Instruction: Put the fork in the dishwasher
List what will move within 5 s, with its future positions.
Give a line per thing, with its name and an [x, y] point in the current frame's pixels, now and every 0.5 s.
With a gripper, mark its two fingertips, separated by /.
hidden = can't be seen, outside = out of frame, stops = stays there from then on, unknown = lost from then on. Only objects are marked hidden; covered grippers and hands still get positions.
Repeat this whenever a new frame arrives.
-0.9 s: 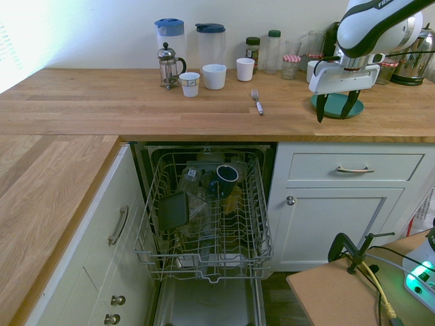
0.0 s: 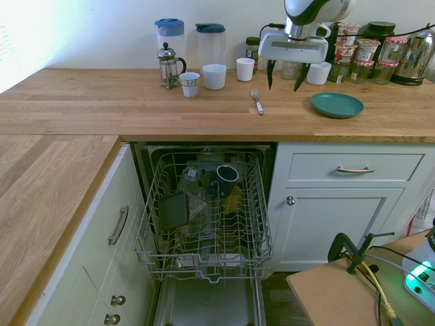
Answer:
white-handled fork: [257, 102] [257, 102] [257, 102] [257, 102] [257, 102] [258, 102] [257, 101] [255, 100] [250, 109] [237, 146] [228, 184]
robot gripper: [270, 89]/[295, 91] [261, 94]/[285, 96] [252, 100]/[275, 101] [249, 103]/[269, 103] [252, 103]/[266, 104] [255, 103]/[261, 103] [254, 101]/[259, 101] [253, 99]/[258, 99] [248, 108]/[253, 108] [234, 145]/[239, 145] [226, 183]/[231, 183]

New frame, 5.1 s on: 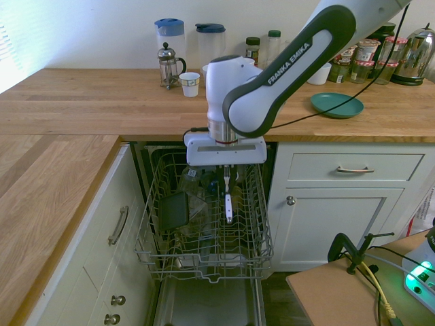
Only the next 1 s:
white-handled fork: [228, 195] [234, 219] [241, 230]
robot gripper: [225, 194]/[230, 194] [232, 217]/[237, 216] [239, 226]/[243, 226]

